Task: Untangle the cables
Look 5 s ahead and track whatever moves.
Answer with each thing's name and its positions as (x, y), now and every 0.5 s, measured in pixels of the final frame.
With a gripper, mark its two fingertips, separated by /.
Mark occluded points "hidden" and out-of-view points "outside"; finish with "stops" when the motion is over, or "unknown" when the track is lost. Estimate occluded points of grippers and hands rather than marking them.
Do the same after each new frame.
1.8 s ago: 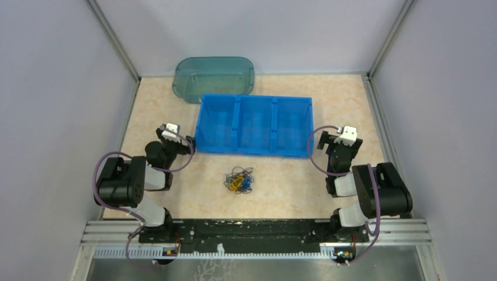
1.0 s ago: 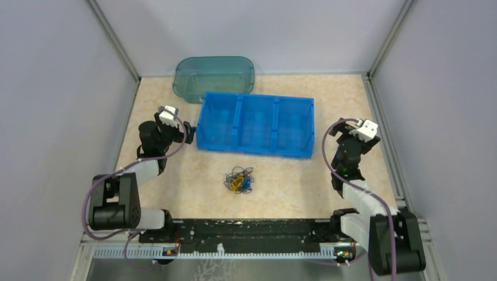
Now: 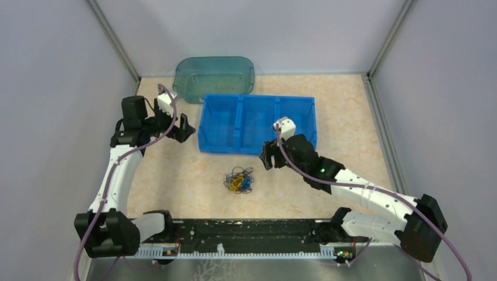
dark blue cable: (239, 181) (239, 181) (239, 181) (239, 181) (238, 177) (233, 173) (229, 183) (227, 182) (221, 171) (221, 177) (220, 181)
light blue cable: (245, 184) (245, 184) (245, 184) (245, 184) (244, 180) (238, 178) (229, 189) (225, 187) (220, 178) (223, 184) (223, 187)
yellow cable: (236, 183) (236, 183) (236, 183) (236, 183) (235, 181) (229, 180) (230, 185) (228, 184) (223, 176) (222, 180) (216, 186)
dark brown cable: (239, 179) (239, 179) (239, 179) (239, 179) (238, 177) (233, 175) (232, 184) (232, 184) (227, 175) (226, 182) (225, 186)
robot's left gripper: (178, 119)/(195, 130) (186, 138)/(200, 152) (189, 139)/(201, 154) (190, 140)/(202, 155) (191, 140)/(202, 156) (196, 145)/(205, 166) (207, 150)/(212, 171) (211, 160)/(211, 162) (207, 143)/(207, 143) (206, 139)/(206, 139) (203, 139)/(203, 139)
robot's right gripper: (260, 155)/(274, 148) (249, 177)/(256, 171) (251, 175)/(254, 172) (250, 173)/(253, 170) (244, 169)/(244, 169) (225, 159)/(225, 159) (216, 163)/(216, 163) (213, 162)/(214, 162) (212, 172)/(223, 159) (203, 165)/(213, 154) (202, 163)/(209, 156)

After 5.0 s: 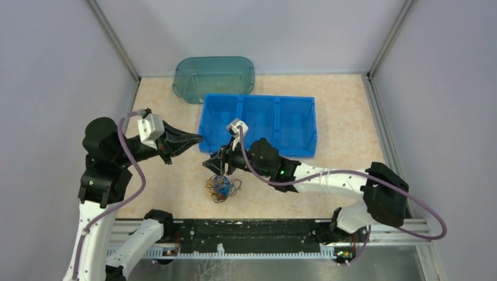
dark blue cable: (220, 181) (213, 165) (206, 156) (181, 136) (155, 133) (163, 132) (167, 130) (147, 131) (130, 140) (137, 153) (145, 133)
light blue cable: (223, 187) (222, 185) (222, 184) (219, 181) (215, 182) (216, 183) (217, 184) (215, 185) (212, 186) (222, 189) (242, 185)
yellow cable: (215, 187) (212, 185) (212, 184) (212, 184) (210, 188) (209, 189) (209, 189) (207, 190) (206, 191) (214, 195) (234, 188)
dark brown cable: (224, 186) (224, 183) (223, 183) (220, 181) (218, 182) (217, 182) (216, 183) (213, 184) (211, 186) (219, 191) (238, 185)
robot's left gripper: (203, 138)/(203, 138) (194, 122)/(194, 122) (181, 106)/(181, 106) (117, 59)/(117, 59) (103, 49)/(103, 49) (123, 55)/(123, 55) (125, 59)/(125, 59) (101, 58)/(101, 58) outside outside outside
robot's right gripper: (203, 163)/(210, 157) (204, 171)/(210, 166) (204, 173)/(210, 169) (214, 184)/(220, 180) (217, 180)/(230, 170) (186, 162)/(198, 142) (177, 161)/(187, 148) (180, 170)/(188, 163) (195, 177)/(197, 175) (219, 184)/(219, 184) (249, 182)/(250, 182)

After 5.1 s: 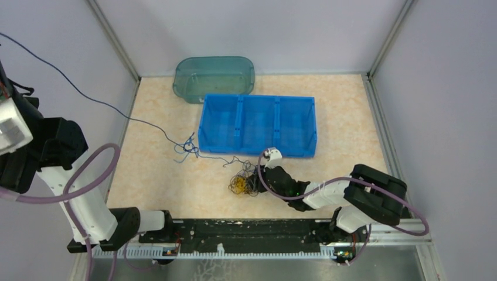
dark blue cable: (148, 124) (151, 126) (153, 128) (156, 127) (157, 124) (162, 126) (152, 122) (156, 117) (142, 139) (163, 128) (159, 137)
yellow cable: (241, 185) (238, 188) (236, 192) stops
robot's left gripper: outside outside (74, 9)/(74, 9) (65, 11)/(65, 11) outside outside outside (91, 16)/(91, 16) (110, 32)/(110, 32) (122, 43)/(122, 43) (141, 53)/(141, 53)
robot's right gripper: (246, 179)/(253, 177) (222, 176)/(237, 164) (204, 168)/(212, 155) (202, 178)/(204, 174) (226, 174)/(226, 174) (248, 181)/(248, 181) (247, 181)/(249, 180) (226, 169)/(238, 155) (207, 167)/(218, 147) (181, 172)/(188, 151) (189, 140)/(189, 140)

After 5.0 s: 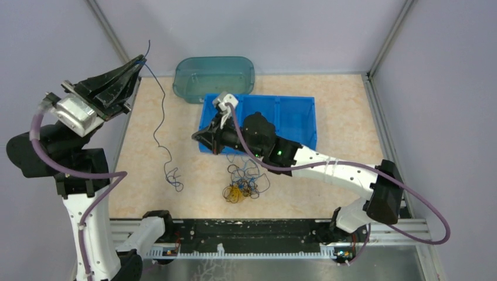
dark blue cable: (159, 138) (189, 117) (209, 111) (211, 104) (215, 93) (220, 116) (220, 122) stops
robot's left gripper: (143, 55)/(143, 55) (159, 54)/(159, 54) (202, 56)/(202, 56) (199, 43)/(199, 43) (206, 45)/(206, 45) (212, 88)/(214, 90) (208, 84)/(218, 95) (207, 110)/(219, 129) (207, 119)/(218, 139) stops
robot's right gripper: (192, 135)/(193, 135) (207, 142)/(223, 129) (224, 131)/(245, 120) (232, 134)/(254, 124) (235, 137)/(256, 127) (238, 138)/(259, 128) (240, 141)/(262, 133) (253, 172)/(269, 166) (243, 163)/(258, 155) (239, 162)/(246, 158) (240, 163)/(241, 163)

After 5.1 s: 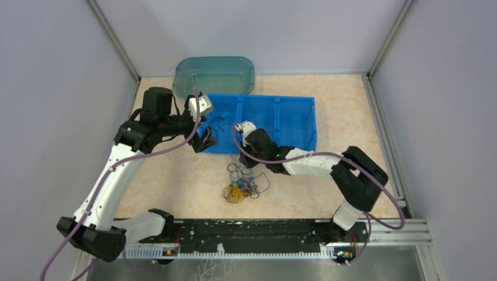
light blue cable: (245, 178) (242, 179) (238, 179) (235, 179) (235, 178) (235, 176) (234, 174) (232, 169) (218, 146) (199, 131) (195, 132)
yellow cable: (235, 194) (235, 194) (234, 194) (232, 195) (232, 194) (234, 195) (234, 195) (234, 195) (229, 193) (220, 193) (219, 193)
dark brown cable: (245, 185) (241, 184) (239, 185) (237, 185) (237, 184) (239, 184) (239, 184) (240, 185) (234, 185) (224, 185) (225, 184)
robot's left gripper: (207, 122)/(218, 142) (212, 142)/(219, 162) (217, 148)/(220, 164) (219, 159)/(220, 163) (218, 150)/(218, 150) (215, 141)/(215, 141) (212, 128)/(212, 128) (211, 106)/(211, 106) (188, 68)/(188, 68) (154, 35)/(154, 35) (160, 42)/(160, 42)
robot's right gripper: (240, 160)/(240, 160) (232, 156)/(232, 156) (225, 165)/(225, 165) (221, 168)/(222, 168) (222, 164)/(223, 163) (230, 156)/(236, 148) (233, 157)/(244, 144) (209, 163)/(219, 146) (211, 167)/(219, 157) (222, 178)/(228, 172) (222, 168)/(232, 151)

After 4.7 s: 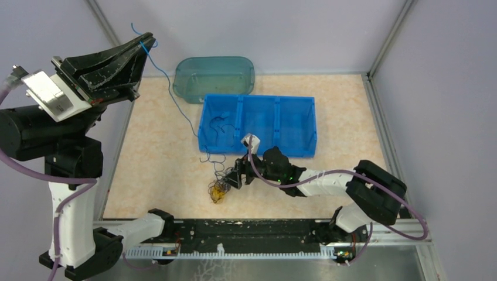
light blue cable: (193, 129) (197, 134) (201, 135) (199, 134) (191, 130) (185, 124) (171, 115) (150, 116) (140, 133) (136, 144) (132, 153)
yellow cable: (217, 193) (220, 193) (221, 193) (220, 193) (216, 192) (215, 191) (214, 190) (214, 187) (221, 186) (233, 188) (243, 190)
dark brown cable: (221, 185) (226, 184) (228, 183) (226, 183) (220, 182) (220, 182) (220, 182) (222, 182) (228, 184) (238, 184) (245, 185)
robot's left gripper: (152, 34)/(152, 34) (166, 48)/(166, 48) (179, 59)/(179, 59) (174, 56)/(174, 56) (157, 50)/(157, 50) (154, 32)/(154, 32) outside outside outside outside outside
robot's right gripper: (221, 179)/(230, 170) (218, 159)/(226, 137) (196, 150)/(198, 131) (192, 155)/(194, 146) (194, 155)/(196, 152) (192, 163)/(194, 160) (205, 175)/(208, 172) (220, 187)/(225, 182) (231, 184)/(231, 184) (255, 179)/(256, 179) (277, 174)/(277, 174)

